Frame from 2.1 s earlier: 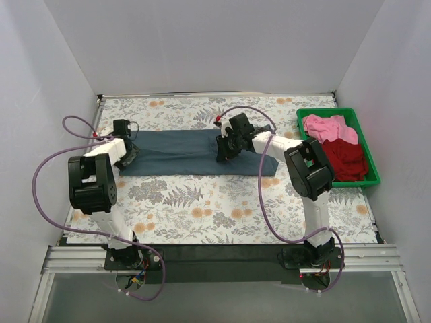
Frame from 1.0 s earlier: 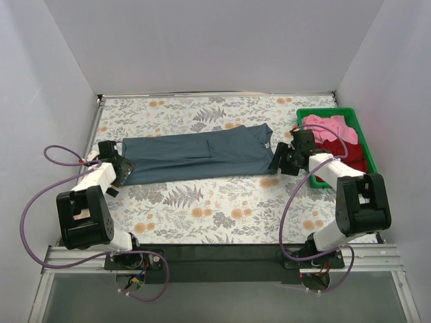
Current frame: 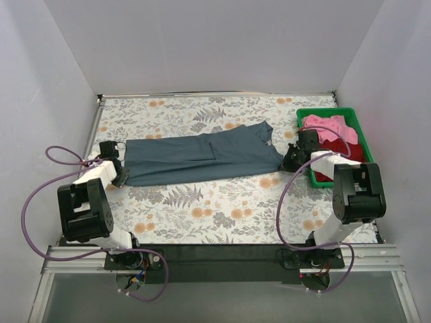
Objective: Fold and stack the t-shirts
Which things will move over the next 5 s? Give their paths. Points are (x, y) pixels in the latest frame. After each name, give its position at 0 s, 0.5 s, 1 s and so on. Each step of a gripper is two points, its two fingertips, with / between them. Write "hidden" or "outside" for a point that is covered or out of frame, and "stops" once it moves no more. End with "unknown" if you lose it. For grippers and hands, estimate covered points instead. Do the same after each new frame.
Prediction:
blue-grey t-shirt: (204, 155) (213, 150) (213, 150) (216, 156) (218, 162) (221, 168) stops
robot's left gripper: (124, 181)/(124, 181) (146, 200)/(144, 192) (138, 168)/(138, 150) (154, 164)/(160, 150) (163, 190)/(168, 175) (177, 192)/(185, 182) (178, 208)/(186, 200) (176, 211)/(181, 206) (175, 211)/(184, 202) (180, 208)/(181, 207) (179, 217)/(179, 217)
robot's right gripper: (281, 167)/(281, 167) (287, 134)/(291, 135) (230, 148)/(237, 147) (200, 171)/(205, 168) (225, 190)/(229, 186) (235, 183)/(245, 176) (246, 183)/(257, 178) (250, 181)/(261, 177) (251, 184)/(261, 179) (252, 185)/(262, 180) (256, 180)/(266, 177)

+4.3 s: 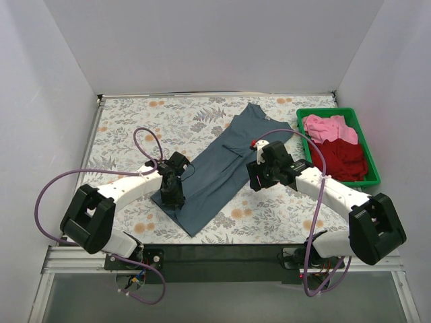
robot's left gripper: (178, 209)/(181, 206) (181, 213)/(181, 213) (172, 210)/(174, 208) (166, 215)/(168, 212) (165, 218)/(167, 216) (165, 221)/(167, 219) (172, 195)/(180, 183) (172, 189)/(179, 176) (158, 199)/(166, 182) (155, 202)/(163, 186) (157, 200)/(163, 189)
robot's right gripper: (252, 185)/(262, 180) (255, 182)/(265, 179) (258, 176)/(268, 174) (258, 161)/(266, 160) (240, 160)/(246, 160) (242, 150)/(247, 150) (256, 136)/(263, 136) (268, 133)/(275, 133) (264, 136)/(273, 135) (214, 196)/(222, 186) (197, 229)/(201, 216)

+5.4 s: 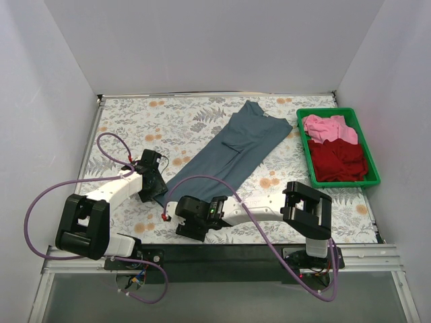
blue-grey t-shirt: (222, 166) (222, 166) (222, 170) (227, 164) (230, 162) stops
robot's left gripper: (157, 199)/(162, 191) (160, 193)/(160, 193) (152, 178)/(152, 178) (173, 157)/(173, 157) (193, 148)/(193, 148) (199, 146)/(199, 146) (203, 145)/(203, 145) (197, 152)/(206, 136) (194, 159)/(202, 148) (194, 174)/(198, 169) (195, 174)/(199, 168)
robot's right gripper: (194, 235)/(197, 223) (195, 227)/(195, 227) (175, 230)/(175, 230) (212, 196)/(212, 196) (230, 182)/(230, 182) (239, 177)/(239, 177) (243, 178)/(243, 178) (245, 179)/(252, 171) (256, 164)/(263, 160) (222, 169)/(226, 166) (250, 166)/(255, 166)

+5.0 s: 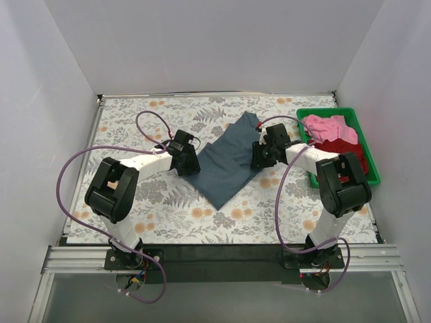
robot's left gripper: (195, 174)/(199, 168) (208, 203)/(218, 189) (195, 196)/(204, 181) (200, 179)/(205, 172) (205, 164)/(206, 163) (200, 164)/(205, 157) (220, 189)/(222, 185) (218, 195)/(219, 193) (214, 195)/(216, 192) (202, 197)/(210, 186) (206, 202)/(211, 196)
robot's right gripper: (251, 166)/(256, 166) (258, 153)/(266, 153) (244, 135)/(251, 134) (242, 130)/(248, 129) (255, 158)/(257, 157) (259, 156)/(262, 155) (236, 186)/(239, 185) (243, 195)/(245, 195) (252, 196)/(254, 196) (262, 183)/(267, 183) (266, 201)/(273, 200)

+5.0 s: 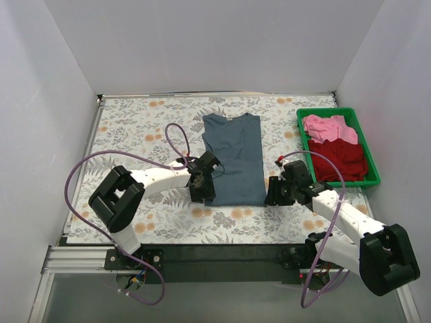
blue-grey t-shirt: (234, 159) (234, 159) (234, 159) (234, 159) (230, 177) (229, 180) (230, 176) (228, 173) (227, 172) (226, 169) (225, 168)
robot's left gripper: (206, 202)/(211, 196) (211, 200)/(211, 200) (211, 200)/(211, 200) (211, 200)/(211, 200) (205, 212)/(205, 211) (204, 229)/(205, 229) (203, 195)/(203, 195) (201, 174)/(201, 174) (199, 166)/(199, 166) (198, 163)/(198, 162) (199, 163)/(199, 162)
robot's right gripper: (266, 201)/(273, 201) (262, 202)/(270, 203) (260, 203)/(267, 203) (265, 203)/(265, 203) (263, 214)/(263, 214) (268, 225)/(268, 225) (271, 195)/(271, 195) (265, 168)/(265, 168) (259, 158)/(259, 158) (256, 154)/(256, 154) (256, 161)/(256, 161)

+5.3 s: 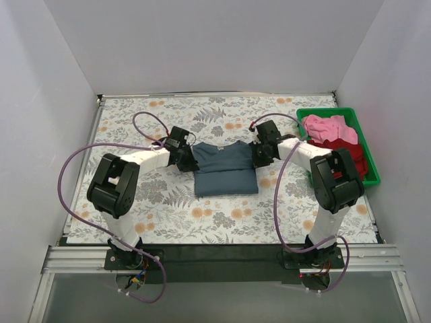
blue-grey t-shirt: (225, 169) (220, 196) (219, 192) (219, 191) (218, 191) (218, 190) (216, 187) (215, 183) stops
robot's left gripper: (199, 168)/(199, 168) (192, 185)/(192, 185) (191, 179)/(191, 178) (193, 175)/(193, 175) (189, 182)/(193, 175) (195, 182)/(200, 176) (196, 169)/(200, 162) (200, 160)/(203, 152) (200, 158)/(204, 147) (195, 179)/(201, 164) (198, 193)/(201, 182)
robot's right gripper: (254, 168)/(254, 168) (254, 188)/(254, 188) (256, 177)/(256, 177) (255, 178)/(255, 178) (254, 176)/(259, 175) (241, 177)/(246, 175) (239, 169)/(243, 168) (231, 156)/(234, 156) (235, 159)/(238, 160) (210, 183)/(212, 181) (210, 200)/(211, 200)

